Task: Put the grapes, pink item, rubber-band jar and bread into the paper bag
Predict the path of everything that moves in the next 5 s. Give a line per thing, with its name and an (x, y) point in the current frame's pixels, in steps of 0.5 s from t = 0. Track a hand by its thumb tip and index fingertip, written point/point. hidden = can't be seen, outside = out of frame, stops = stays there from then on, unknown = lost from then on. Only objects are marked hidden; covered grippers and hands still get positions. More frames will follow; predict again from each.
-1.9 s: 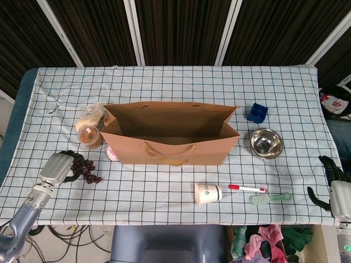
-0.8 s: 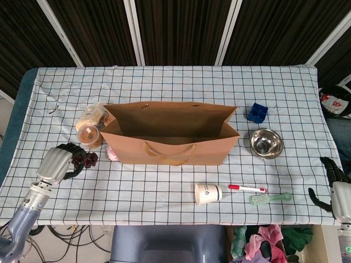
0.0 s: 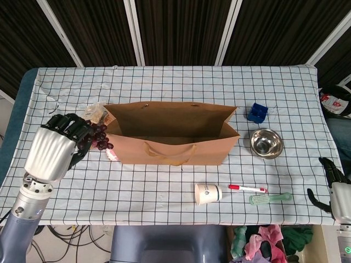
bunch of dark red grapes: (97, 135) (127, 123) (147, 128) (140, 138) stops
round pink container: (114, 152) (114, 152) (114, 152) (114, 152) (114, 152) (114, 152) (114, 152) (114, 152) (114, 152) (112, 151) (108, 148)
left robot hand: (89, 144)/(92, 131) (121, 129)/(125, 117) (139, 130)/(149, 105) (118, 139)/(128, 100) (81, 156)/(86, 120) (80, 171)/(85, 140) (102, 169)/(105, 140) (113, 163)/(111, 138) (115, 161)/(112, 139) (116, 159)/(112, 139) (113, 156)/(108, 135)

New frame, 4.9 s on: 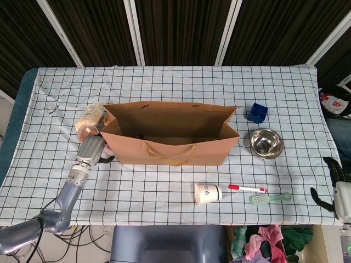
round pink container: (110, 149) (93, 141) (81, 131) (98, 122) (136, 126) (135, 138) stops
left robot hand: (114, 157)/(110, 136) (99, 151)/(97, 134) (87, 144)/(88, 128) (105, 137)/(104, 117) (140, 137)/(144, 115) (123, 139)/(125, 100) (79, 151)/(78, 113) (79, 159)/(81, 126) (89, 153)/(91, 121) (92, 148)/(92, 120) (93, 145)/(91, 122)

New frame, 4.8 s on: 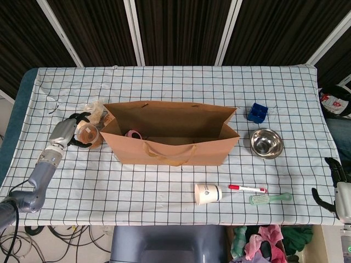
clear jar of rubber bands: (89, 136) (90, 136) (90, 135) (85, 133) (80, 129) (71, 125) (81, 121) (112, 119) (140, 122) (177, 141) (196, 141)
left robot hand: (92, 144)/(90, 121) (94, 146)/(93, 123) (94, 146)/(92, 123) (90, 143)/(89, 121) (84, 140)/(83, 116) (78, 138)/(73, 112) (89, 137)/(81, 106) (120, 136)/(115, 103) (144, 139)/(149, 104) (128, 138)/(129, 93) (79, 147)/(71, 105)

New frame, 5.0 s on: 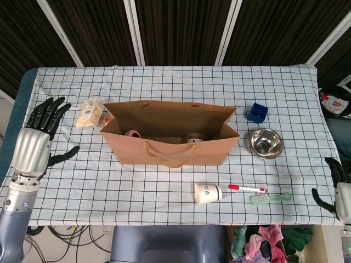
pale bread in clear wrapper: (90, 113) (90, 113) (90, 113) (91, 113) (91, 113) (90, 114) (84, 114) (75, 102) (71, 95) (80, 101) (114, 117)
left robot hand: (80, 147)/(71, 105) (76, 144)/(71, 108) (85, 138)/(82, 106) (88, 133)/(84, 103) (94, 132)/(91, 106) (95, 130)/(94, 110) (84, 124)/(85, 113) (75, 112)/(74, 101) (70, 106)/(68, 93) (76, 118)/(74, 102) (107, 134)/(110, 118)

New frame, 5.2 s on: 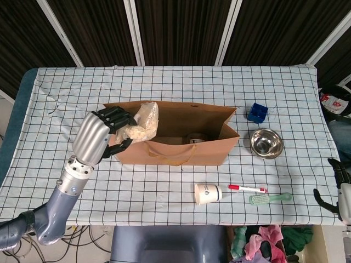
pale bread in clear wrapper: (139, 124) (151, 121) (159, 133) (166, 142) stops
left robot hand: (131, 139)/(137, 124) (145, 133)/(152, 118) (142, 134)/(147, 109) (112, 136)/(111, 97) (74, 140)/(70, 104) (78, 139)/(77, 106) (97, 134)/(100, 101) (107, 133)/(111, 101) (112, 129)/(115, 101) (114, 127)/(116, 109) (113, 125)/(114, 110)

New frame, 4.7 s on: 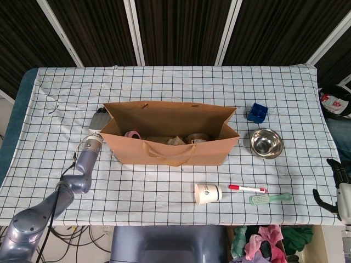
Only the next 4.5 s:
brown bun in printed wrapper: hidden hidden (106, 111) (82, 108) (88, 111) (131, 120) (151, 121) (158, 140) stops
left robot hand: (114, 126)/(116, 111) (112, 125)/(114, 108) (107, 121)/(109, 98) (86, 123)/(83, 93) (91, 129)/(91, 95) (129, 137)/(137, 104) (146, 131)/(153, 100) (137, 135)/(134, 90) (59, 166)/(47, 125) (35, 192)/(22, 153)

